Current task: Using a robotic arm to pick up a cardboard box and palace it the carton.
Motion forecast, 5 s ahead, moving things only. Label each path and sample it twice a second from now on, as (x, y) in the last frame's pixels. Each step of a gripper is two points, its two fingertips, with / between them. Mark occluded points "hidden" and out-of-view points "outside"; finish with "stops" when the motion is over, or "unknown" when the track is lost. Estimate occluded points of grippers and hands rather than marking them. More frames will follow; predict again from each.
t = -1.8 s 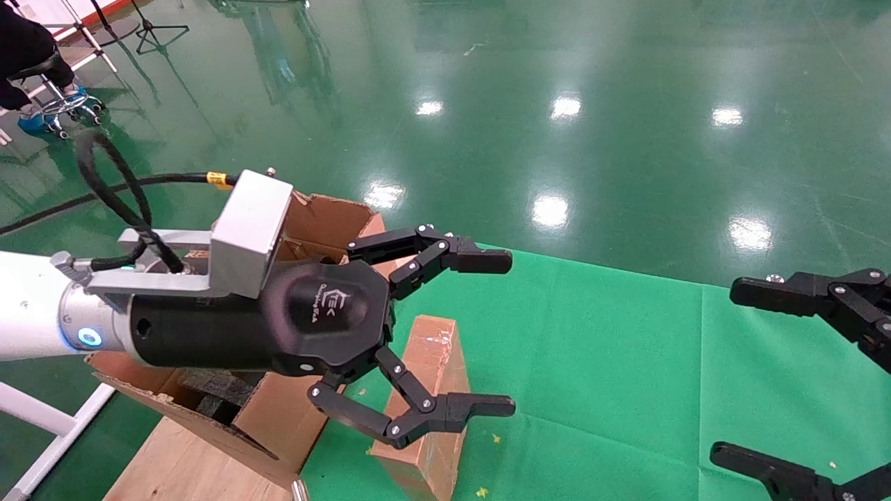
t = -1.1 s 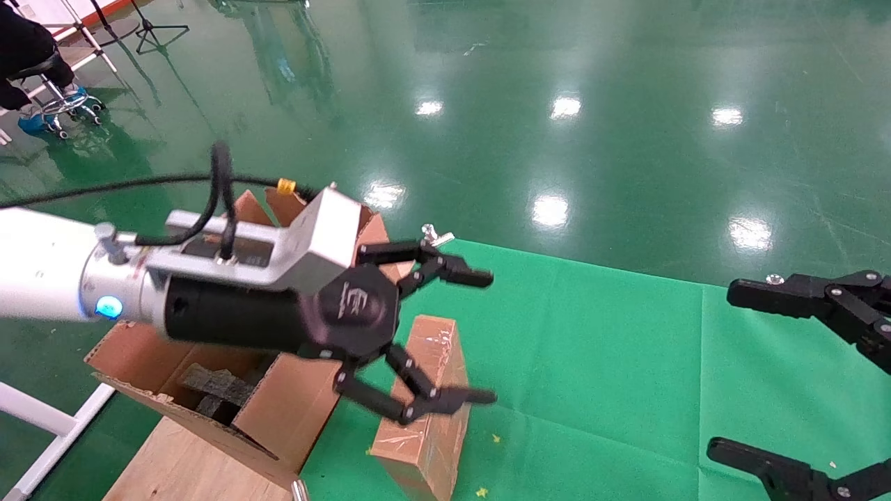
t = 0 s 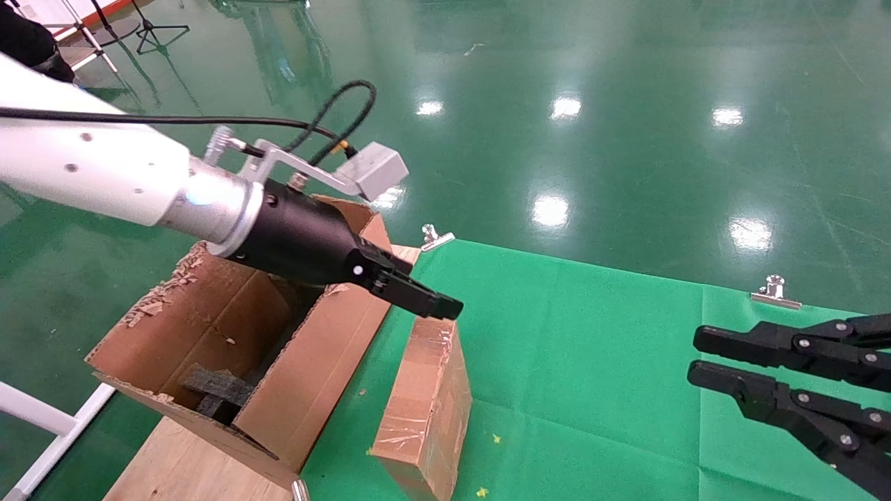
small taped cardboard box: (423, 408) (423, 408) (423, 408) (423, 408) (423, 408) (414, 409) (381, 279) (273, 190) (174, 272) (198, 312) (209, 319)
robot's left gripper: (478, 345)/(441, 302) (478, 392)/(432, 353) (479, 412)/(434, 368) (473, 408)/(430, 363) (473, 407)/(434, 366) (469, 398)/(444, 371) (448, 270)/(435, 257) (267, 162)/(253, 151) (195, 245)/(183, 236) (221, 289)/(210, 281) (234, 297)/(226, 291)

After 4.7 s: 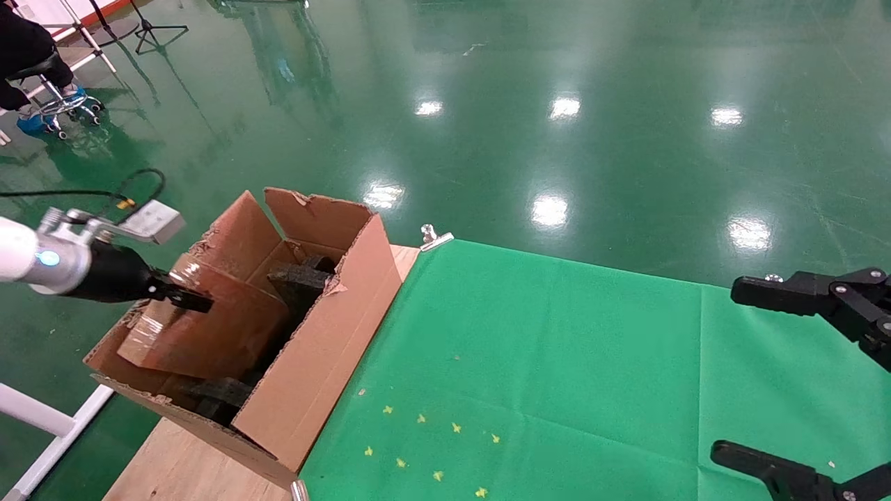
small taped cardboard box: (206, 321) (210, 317) (212, 316) (260, 356) (262, 356) (262, 356) (262, 356) (262, 356) (262, 356) hidden hidden
robot's left gripper: (230, 297)/(220, 291) (235, 294)/(226, 288) (237, 293)/(222, 284) (252, 277)/(225, 259) (270, 201)/(234, 174) (304, 206)/(270, 175) (393, 233)/(366, 195) (468, 275)/(447, 219) (528, 355)/(516, 261) (556, 496)/(558, 331) (556, 495)/(558, 331)

